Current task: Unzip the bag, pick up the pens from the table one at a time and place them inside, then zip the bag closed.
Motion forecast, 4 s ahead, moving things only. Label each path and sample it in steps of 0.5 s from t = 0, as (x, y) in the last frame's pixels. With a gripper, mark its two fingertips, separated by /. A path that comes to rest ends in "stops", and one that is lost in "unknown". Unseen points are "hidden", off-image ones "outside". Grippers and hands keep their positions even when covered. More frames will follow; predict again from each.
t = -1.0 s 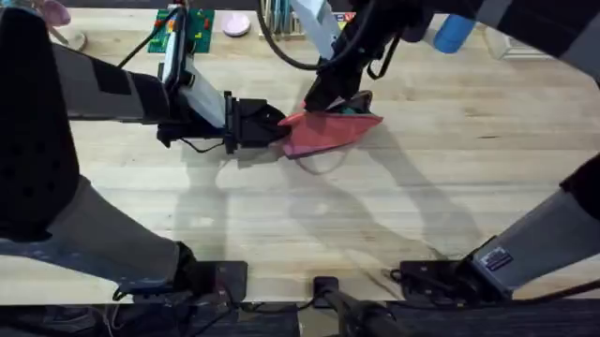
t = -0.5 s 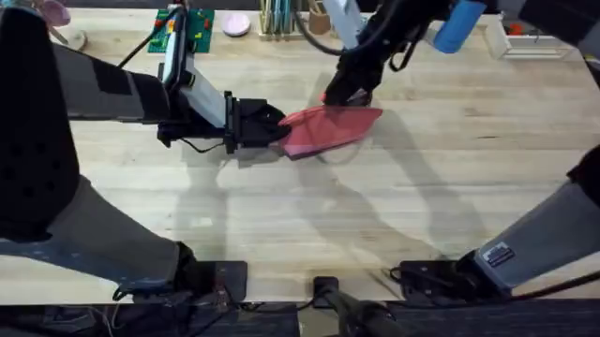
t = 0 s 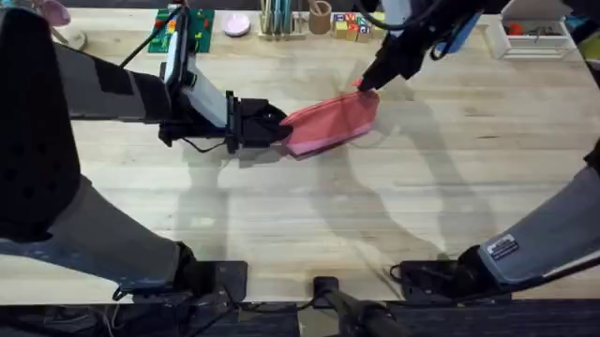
robot's left gripper: (290, 125)/(290, 125) (290, 125)/(290, 126) (290, 126)/(290, 126) (288, 127)/(288, 127) (288, 127)/(288, 127) (286, 110)/(290, 142) (286, 110)/(290, 145) (250, 55)/(273, 91) (195, 70)/(242, 92)
robot's right gripper: (362, 83)/(362, 83) (380, 86)/(380, 86) (381, 95)/(381, 95) (381, 94)/(392, 85) (389, 77)/(406, 56) (392, 70)/(408, 36) (394, 72)/(408, 39) (419, 72)/(438, 30) (438, 91)/(468, 57)

